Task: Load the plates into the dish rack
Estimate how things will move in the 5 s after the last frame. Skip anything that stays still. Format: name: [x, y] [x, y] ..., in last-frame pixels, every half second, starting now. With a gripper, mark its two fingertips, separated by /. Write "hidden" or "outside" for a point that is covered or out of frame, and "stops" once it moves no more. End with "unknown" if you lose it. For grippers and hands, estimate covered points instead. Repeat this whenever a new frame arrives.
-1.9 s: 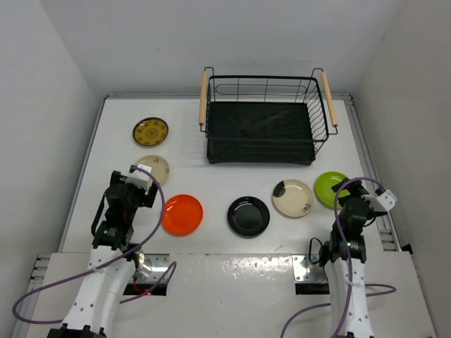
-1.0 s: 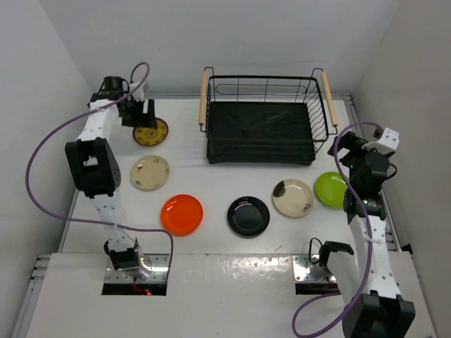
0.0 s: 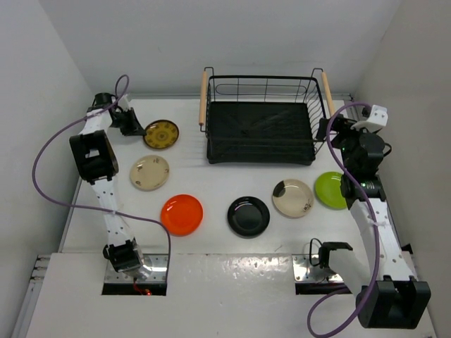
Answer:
yellow patterned plate: [161, 134] [149, 106] [173, 72] [201, 97] [222, 94] [248, 75] [272, 86] [280, 92] [281, 98] stops
robot's left gripper: [145, 133]/[145, 133] [131, 99]/[131, 99] [155, 58]/[155, 58] [205, 88]/[205, 88] [205, 77]/[213, 93] [156, 51]/[178, 66] [129, 98]/[149, 103] [133, 101]/[152, 106] [134, 103]/[152, 108] [138, 140]/[154, 147] [123, 172]/[140, 175]
robot's right gripper: [323, 118]/[347, 125] [290, 97]/[305, 89] [235, 90]/[242, 76] [226, 92]/[228, 87] [231, 95]/[231, 95] [290, 38]/[290, 38] [289, 78]/[289, 78] [289, 80]/[289, 80] [289, 91]/[289, 91] [280, 92]/[290, 75] [277, 82]/[292, 61]

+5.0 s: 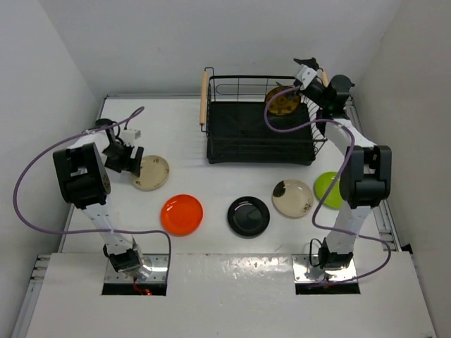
cream floral plate: [149, 173] [154, 175] [152, 150] [169, 117] [188, 123] [234, 80] [267, 86] [279, 100] [278, 103] [280, 97] [281, 92]
robot's left gripper: [122, 171]/[139, 175] [138, 170]/[140, 171] [137, 145]/[137, 145] [152, 93]/[152, 93] [182, 107]/[182, 107] [146, 75]/[160, 87] [148, 144]/[158, 148] [150, 153]/[160, 157] stops
robot's right gripper: [278, 81]/[293, 61] [273, 100]/[289, 78] [261, 106]/[274, 82] [203, 112]/[208, 96] [198, 114]/[198, 114] [238, 71]/[238, 70] [289, 69]/[289, 69] [285, 89]/[286, 88] [282, 97]/[282, 96] [282, 93]/[283, 93] [291, 87]/[291, 86]

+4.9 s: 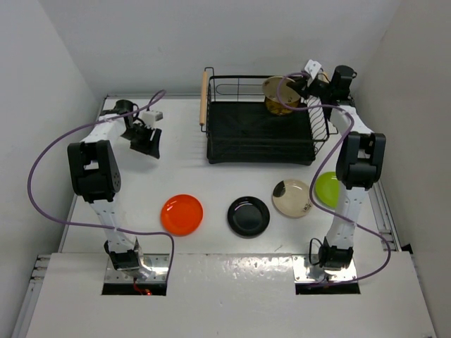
cream floral plate: [282, 90] [280, 98] [279, 102] [282, 104] stops
green plate: [335, 190] [335, 190] [335, 190] [335, 190] [335, 190] [335, 190] [335, 190] [334, 190] [333, 187] [331, 181] [332, 177]
robot's left gripper: [148, 153]/[158, 157] [149, 151]/[159, 155] [149, 152]/[159, 156] [149, 153]/[159, 157] [149, 152]/[159, 156] [149, 159]/[159, 166] [148, 173]/[159, 178] [149, 167]/[162, 172] stops
robot's right gripper: [289, 83]/[289, 82] [288, 93]/[288, 92] [284, 96]/[284, 95] [284, 96]/[287, 90] [282, 92]/[290, 80] [284, 84]/[303, 70] [341, 92]/[366, 102] [340, 184]/[347, 205] [340, 187]/[343, 203] [343, 192]/[345, 203] [343, 192]/[343, 192]

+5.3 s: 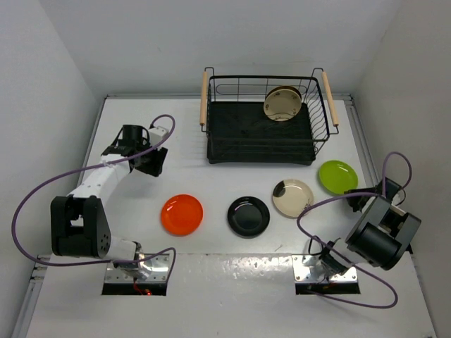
green plate: [338, 177] [348, 159] [362, 116] [335, 86] [295, 95] [281, 105] [280, 100] [280, 100] [280, 95] [279, 103] [281, 108]
robot's left gripper: [148, 165]/[161, 170] [149, 165]/[161, 170] [149, 165]/[161, 170] [149, 165]/[162, 171] [152, 173]/[163, 178] [150, 175]/[161, 179] [149, 178]/[161, 182] stops
robot's right gripper: [346, 194]/[346, 194] [364, 172]/[364, 172] [383, 127]/[383, 127] [370, 66]/[370, 66] [296, 89]/[296, 89] [291, 90]/[291, 90] [290, 91]/[290, 91] [291, 95]/[291, 95] [292, 82]/[292, 82] [292, 91]/[292, 91] [291, 97]/[291, 97]

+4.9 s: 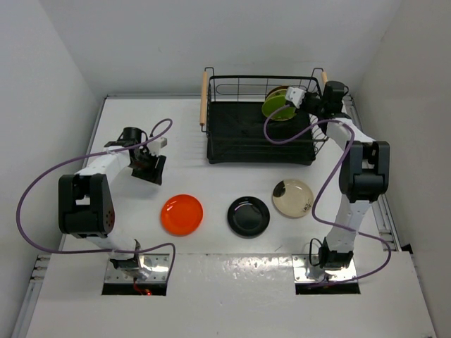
cream plate with black patch: [292, 198] [292, 198] [292, 198] [292, 198] [292, 198] [288, 195] [286, 188] [266, 157] [273, 76] [289, 97] [285, 108]
robot's left gripper: [149, 179]/[161, 183] [149, 179]/[161, 183] [149, 175]/[160, 181] [165, 186]/[174, 194] [168, 196]/[176, 206] [167, 192]/[175, 203] [166, 192]/[174, 202] [165, 191]/[173, 201] [151, 178]/[161, 187] [151, 169]/[161, 177] [151, 173]/[161, 180]
robot's right gripper: [291, 96]/[291, 96] [290, 107]/[295, 97] [296, 83]/[317, 64] [314, 115]/[341, 117] [306, 194]/[318, 207] [303, 197]/[305, 201] [305, 195]/[305, 195] [283, 147]/[283, 147] [293, 61]/[293, 61] [300, 85]/[300, 85] [290, 97]/[290, 97]

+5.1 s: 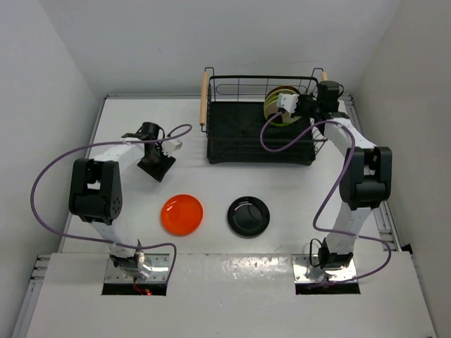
orange plate: [182, 215] [182, 215] [182, 215] [182, 215] [182, 215] [183, 221] [183, 210] [183, 171] [189, 162] [193, 146] [209, 98]
robot's left gripper: [150, 173]/[160, 180] [152, 173]/[162, 181] [162, 188]/[171, 199] [166, 192]/[173, 203] [171, 195]/[177, 207] [177, 198]/[179, 204] [174, 201]/[174, 201] [176, 150]/[176, 150] [180, 144]/[180, 144] [181, 134]/[183, 138] [150, 84]/[170, 102]
robot's right gripper: [290, 98]/[290, 98] [289, 110]/[291, 102] [286, 96]/[297, 77] [283, 97]/[301, 76] [286, 114]/[305, 92] [291, 124]/[311, 102] [284, 133]/[302, 110] [216, 159]/[219, 136] [195, 144]/[195, 142] [195, 136]/[195, 136] [237, 62]/[237, 62]

